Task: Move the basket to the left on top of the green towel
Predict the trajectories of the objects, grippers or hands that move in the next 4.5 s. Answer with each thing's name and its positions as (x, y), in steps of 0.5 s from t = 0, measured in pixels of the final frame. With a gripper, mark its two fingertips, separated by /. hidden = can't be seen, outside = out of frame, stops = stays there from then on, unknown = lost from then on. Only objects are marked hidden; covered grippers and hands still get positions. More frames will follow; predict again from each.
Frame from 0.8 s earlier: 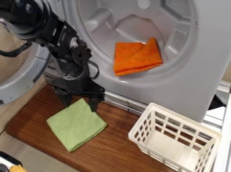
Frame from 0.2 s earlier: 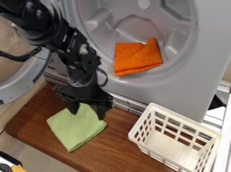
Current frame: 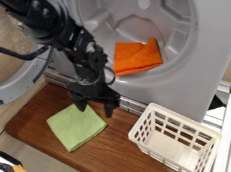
white plastic basket: (175, 140) (175, 140) (175, 140) (177, 140) (178, 140) (175, 132) (158, 114) (127, 105) (105, 111) (97, 116)
black robot gripper: (82, 111)/(109, 117) (111, 113)/(136, 119) (127, 124)/(152, 132) (132, 128)/(148, 134) (138, 132)/(144, 135) (134, 123)/(141, 126) (113, 107)/(119, 110) (88, 100)/(94, 103) (69, 104)/(75, 108) (62, 110)/(67, 114)

